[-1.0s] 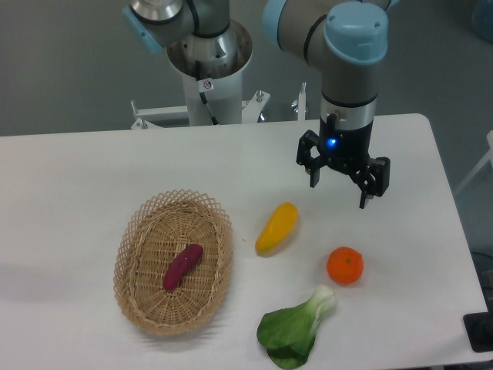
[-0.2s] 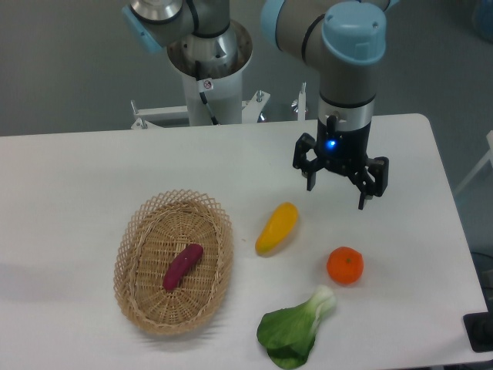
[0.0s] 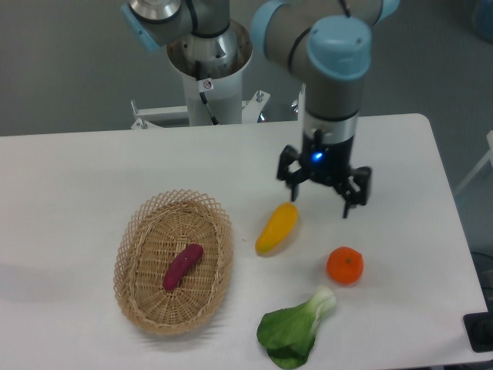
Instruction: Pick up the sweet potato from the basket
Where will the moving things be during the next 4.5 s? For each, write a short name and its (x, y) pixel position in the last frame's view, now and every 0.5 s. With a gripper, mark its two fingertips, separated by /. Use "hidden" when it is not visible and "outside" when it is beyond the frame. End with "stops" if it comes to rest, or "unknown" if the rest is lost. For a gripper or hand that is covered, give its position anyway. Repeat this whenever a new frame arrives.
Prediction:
purple sweet potato: (182, 267) (182, 267) (182, 267) (182, 267) (182, 267) (186, 267) (202, 264) (258, 245) (319, 224) (373, 205)
gripper: (347, 212)/(299, 197) (267, 241)/(221, 231) (212, 258)/(170, 244) (204, 272)/(167, 257) (194, 271)/(178, 264) (191, 270)/(180, 264) (202, 266)/(191, 260) (302, 240)/(290, 233) (374, 211)/(362, 204) (380, 207)/(367, 199)

